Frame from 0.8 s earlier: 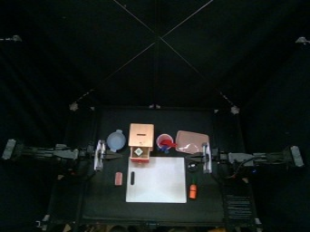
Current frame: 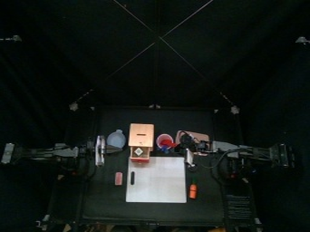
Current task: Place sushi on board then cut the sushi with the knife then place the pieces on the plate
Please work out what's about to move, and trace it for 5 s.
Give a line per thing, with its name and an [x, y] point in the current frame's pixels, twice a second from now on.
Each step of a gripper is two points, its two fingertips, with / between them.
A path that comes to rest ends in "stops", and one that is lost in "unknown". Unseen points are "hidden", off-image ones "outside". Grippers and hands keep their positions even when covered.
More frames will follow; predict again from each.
left gripper: [123, 150]/[123, 149] [122, 148]/[122, 146] [122, 146]/[122, 145] [122, 146]/[122, 145] [121, 144]/[121, 143] [120, 140]/[119, 138] [120, 139]/[119, 138] [120, 138]/[119, 137] [119, 137]/[119, 136] stops
right gripper: [178, 155]/[178, 152] [172, 158]/[172, 155] [160, 160]/[161, 156] [145, 159]/[149, 153] [138, 157]/[144, 150] [137, 156]/[143, 149] [137, 156]/[143, 149] [136, 155]/[142, 149] [137, 155]/[142, 149] stops

